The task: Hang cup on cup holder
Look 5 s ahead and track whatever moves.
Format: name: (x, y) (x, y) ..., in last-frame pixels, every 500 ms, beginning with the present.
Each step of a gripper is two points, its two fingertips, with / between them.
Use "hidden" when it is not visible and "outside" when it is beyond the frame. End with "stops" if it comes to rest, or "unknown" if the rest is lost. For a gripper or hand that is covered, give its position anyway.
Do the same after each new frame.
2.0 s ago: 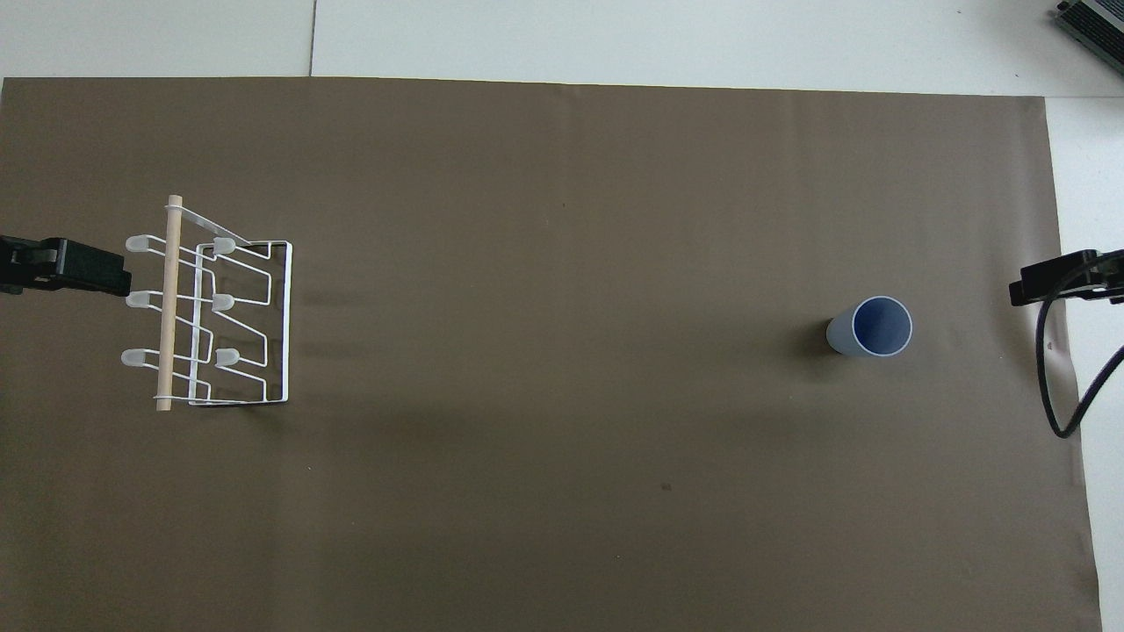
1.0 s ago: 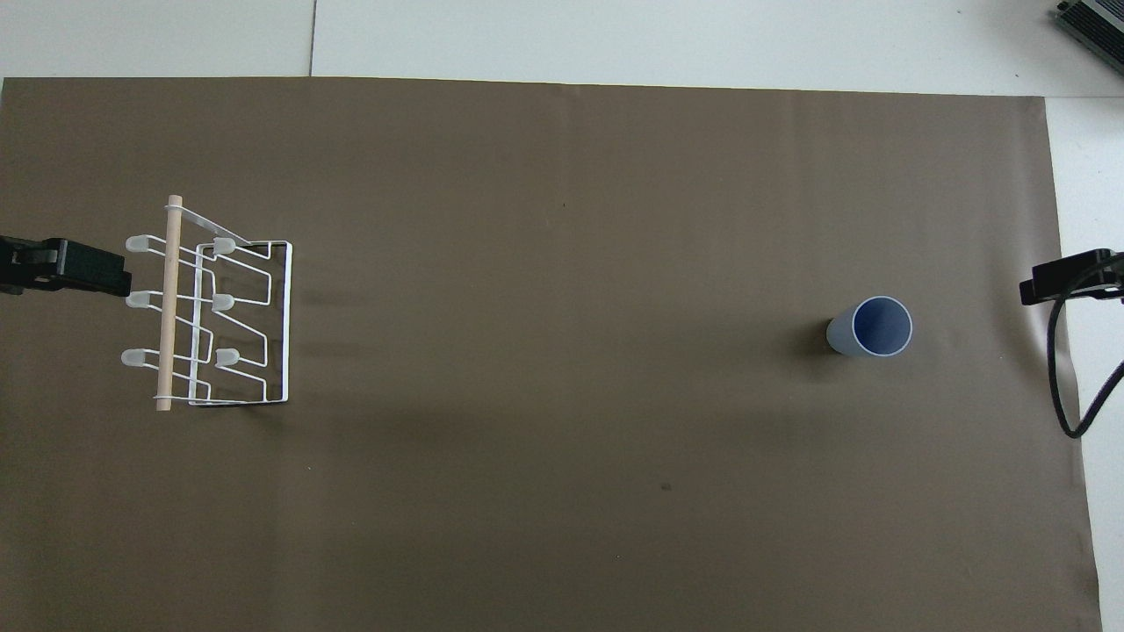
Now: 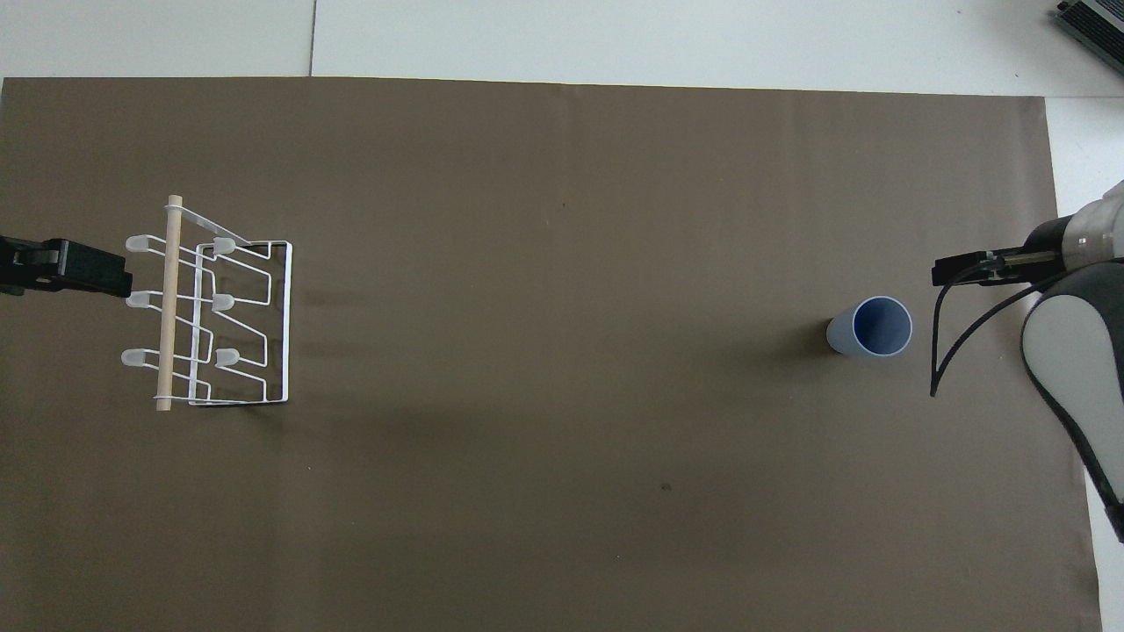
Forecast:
blue plastic cup: (871, 328) (871, 328) (871, 328) (871, 328) (865, 318) (858, 298) (836, 272) (770, 236) (684, 233) (577, 234) (506, 227)
robot's left gripper: (118, 283)/(16, 281) (118, 283)/(16, 281) (118, 283)/(15, 281) (118, 284)/(16, 282) (119, 284)/(16, 282) (120, 286)/(18, 284) (124, 296)/(22, 294) (155, 282)/(72, 300) (243, 268)/(200, 320) (297, 226)/(300, 319) (396, 189)/(427, 287)
robot's right gripper: (1014, 270)/(938, 274) (956, 293)/(888, 296) (938, 313)/(873, 317) (910, 316)/(876, 318) (891, 316)/(888, 316) (880, 285)/(877, 286) (860, 240)/(857, 241) (804, 232)/(802, 232) (724, 237)/(722, 236) (595, 241)/(592, 240) (541, 243)/(539, 241)

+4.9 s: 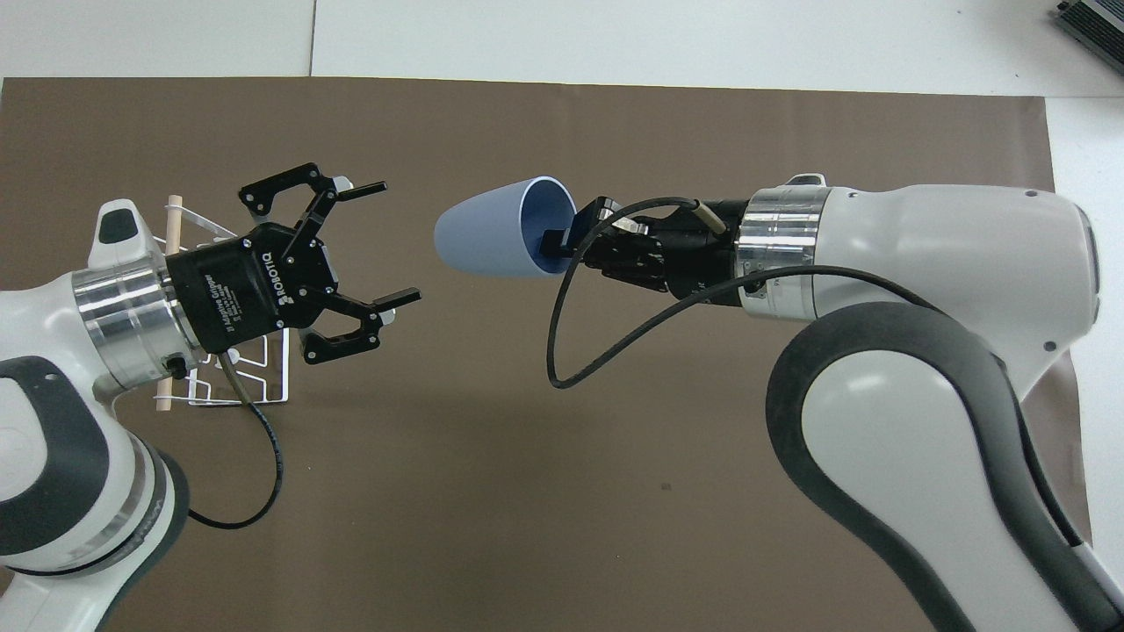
blue plastic cup: (508, 228) (490, 221) (490, 221) (491, 222) (492, 223) (492, 221) (495, 214) (491, 213) (459, 208) (385, 198) (337, 209)
robot's left gripper: (381, 185)/(413, 285) (411, 193)/(444, 292) (431, 196)/(466, 294) (439, 193)/(476, 288) (436, 170)/(477, 264) (447, 177)/(481, 255) (451, 180)/(482, 252) (448, 178)/(479, 250) (428, 177)/(454, 247) (333, 152)/(357, 221) (304, 163)/(304, 228)
robot's right gripper: (546, 245)/(543, 243) (527, 242)/(524, 240) (527, 244)/(524, 241) (528, 246)/(525, 243) (527, 246)/(524, 243) (530, 239)/(528, 236) (532, 237)/(529, 234) (548, 254)/(516, 220) (574, 258)/(525, 202) (645, 211)/(593, 173) (735, 194)/(664, 193)

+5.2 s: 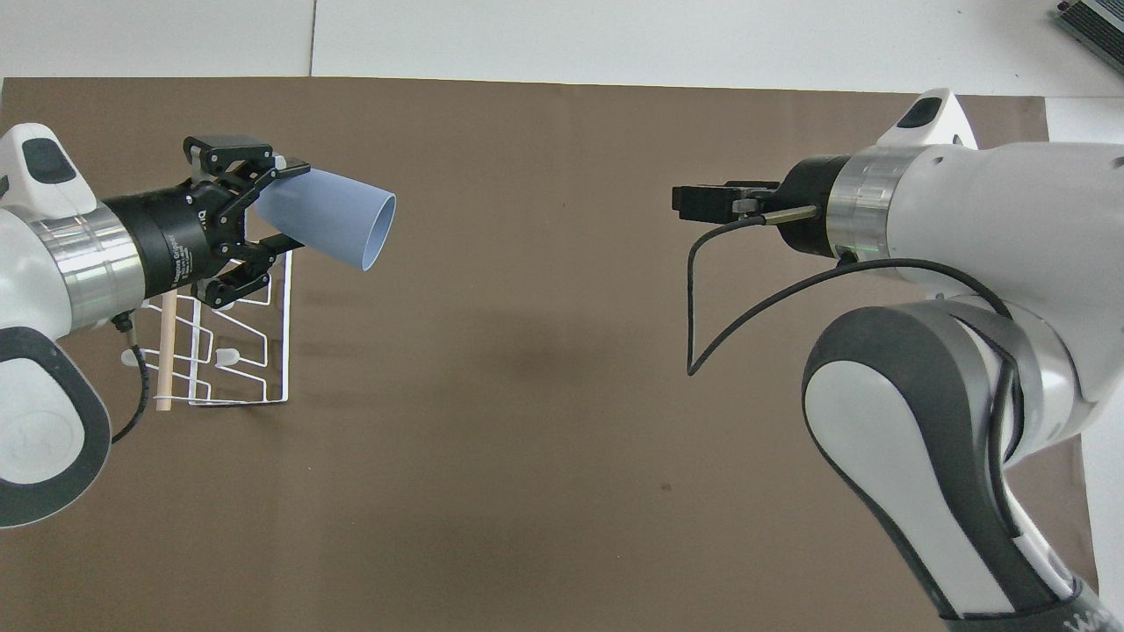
blue plastic cup: (328, 216) (270, 232) (221, 237) (178, 234) (190, 218) (201, 223) (212, 230) (227, 240) (242, 256) stops
robot's left gripper: (286, 166)/(277, 232) (247, 174)/(213, 234) (184, 182)/(132, 227) (178, 173)/(123, 206) (194, 176)/(140, 205) (208, 187)/(155, 215) (215, 191)/(163, 218) (225, 195)/(161, 228) (197, 179)/(119, 212) (190, 209)/(97, 223) (160, 255)/(58, 250)
robot's right gripper: (777, 186)/(700, 195) (874, 187)/(787, 210) (1005, 229)/(908, 248) (1084, 293)/(986, 300) (1017, 310)/(921, 311) (1068, 296)/(974, 304) stops

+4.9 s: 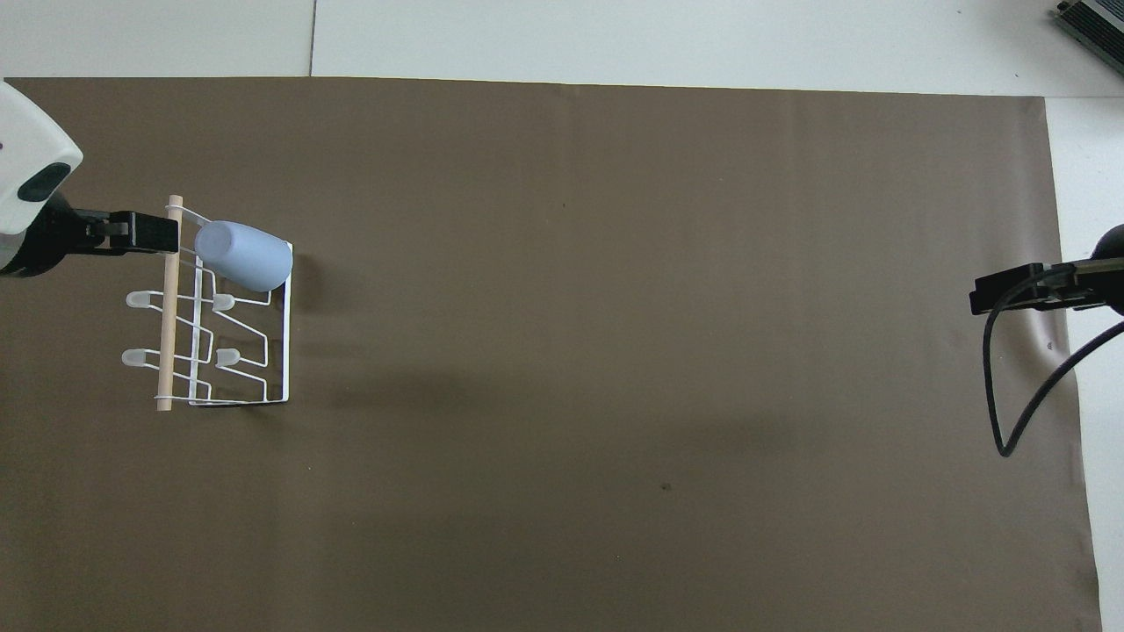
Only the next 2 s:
robot's left gripper: (163, 242)/(61, 240) (145, 281)/(41, 273) (138, 283)/(34, 274) (120, 295)/(16, 289) (111, 292)/(8, 290)

